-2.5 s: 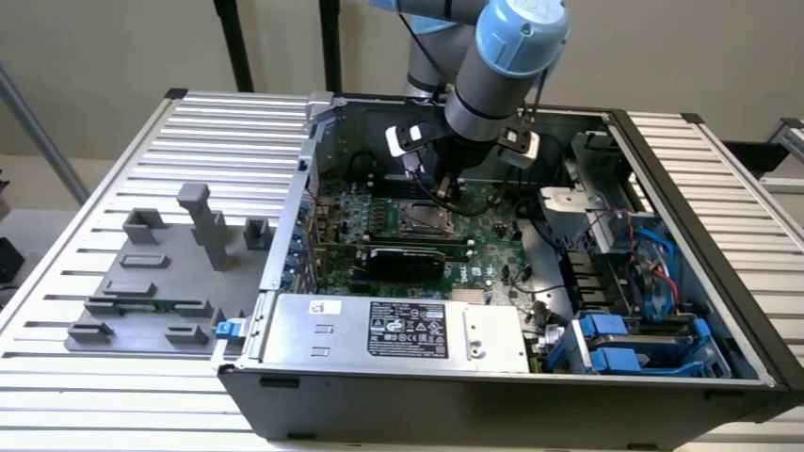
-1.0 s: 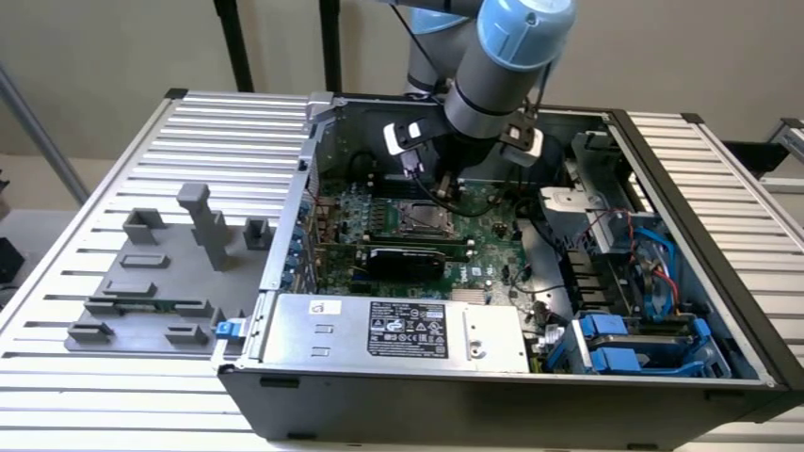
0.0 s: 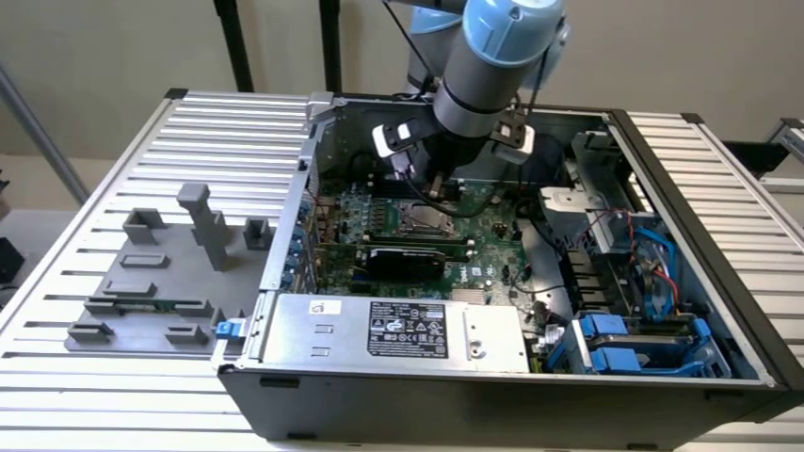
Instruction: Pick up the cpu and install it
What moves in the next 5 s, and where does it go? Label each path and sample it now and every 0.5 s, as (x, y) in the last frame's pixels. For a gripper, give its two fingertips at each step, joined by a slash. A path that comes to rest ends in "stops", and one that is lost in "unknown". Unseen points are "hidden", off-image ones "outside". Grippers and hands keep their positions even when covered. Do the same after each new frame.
gripper: (426, 196)/(426, 196) (420, 198)/(421, 197) (416, 198)/(416, 198) (416, 198)/(417, 197) (418, 198)/(418, 198) (419, 203)/(419, 203) (417, 208)/(417, 208) (409, 209)/(409, 209) (404, 211)/(404, 211) stops

